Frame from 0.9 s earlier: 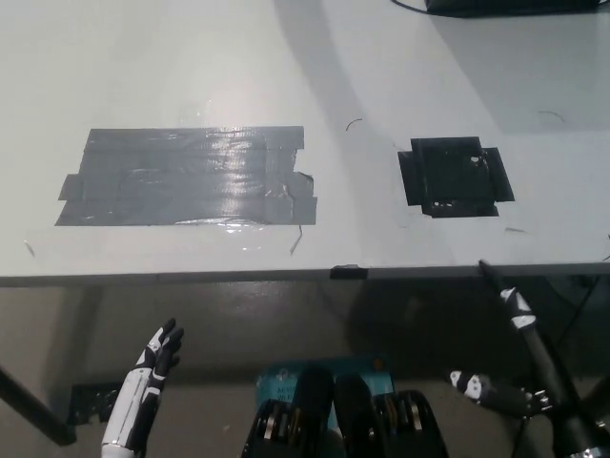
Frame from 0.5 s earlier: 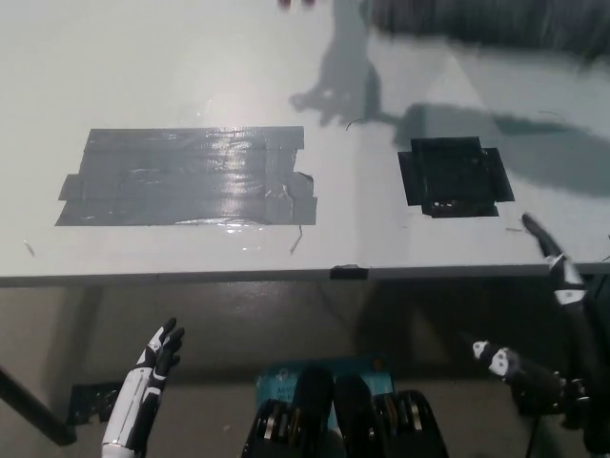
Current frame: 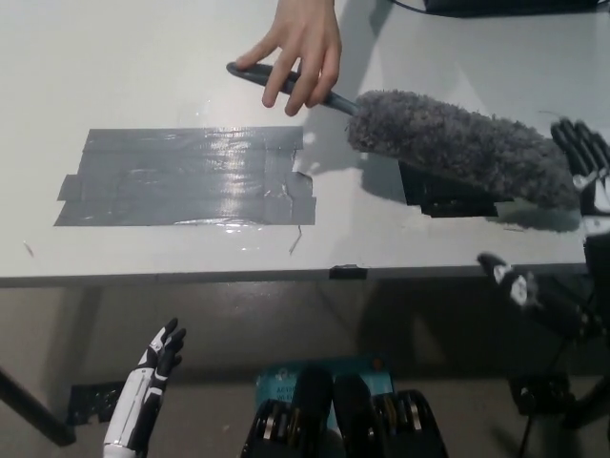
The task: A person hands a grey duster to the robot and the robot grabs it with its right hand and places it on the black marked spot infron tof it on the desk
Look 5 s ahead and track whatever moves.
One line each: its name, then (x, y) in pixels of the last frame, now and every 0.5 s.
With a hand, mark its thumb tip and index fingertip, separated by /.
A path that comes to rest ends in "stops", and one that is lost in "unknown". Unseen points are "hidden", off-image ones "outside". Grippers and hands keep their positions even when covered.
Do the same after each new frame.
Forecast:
grey fluffy duster: (434, 135) (441, 136) (442, 141) (449, 140) (459, 73) (455, 63) (456, 136) (463, 170) (463, 180) (461, 188) (461, 188)
left robot hand: (183, 331)/(175, 320) (185, 325)/(177, 314) (186, 319)/(178, 308) (187, 317)/(179, 306) (188, 315)/(180, 304) (189, 313)/(180, 301) (189, 314)/(181, 303) (189, 316)/(181, 305) stops
right robot hand: (480, 258)/(556, 126) (447, 200)/(473, 76) (441, 182)/(437, 78) (456, 177)/(445, 81) (483, 123)/(475, 31) (478, 109)/(455, 24) (459, 165)/(429, 94) (458, 191)/(435, 135) (479, 131)/(455, 77) (494, 77)/(489, 15) (472, 232)/(458, 122)
human hand: (237, 65)/(268, 104) (237, 68)/(265, 107) (242, 60)/(269, 100) (247, 53)/(279, 93) outside outside outside outside outside outside outside

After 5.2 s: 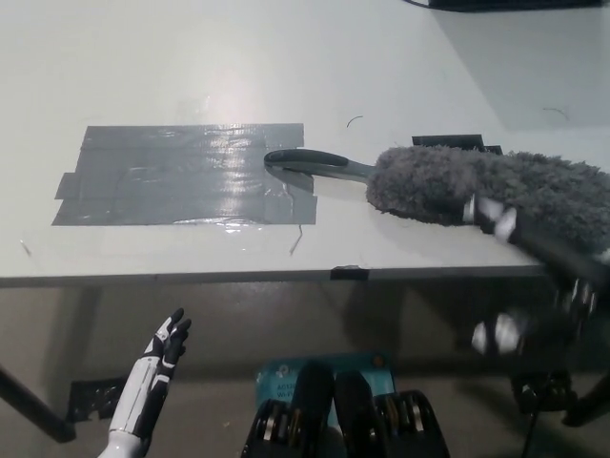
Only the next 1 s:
left robot hand: (189, 322)/(181, 310) (185, 343)/(177, 332) (186, 353)/(178, 342)
right robot hand: (456, 342)/(426, 203) (398, 429)/(422, 316) (419, 413)/(455, 320)

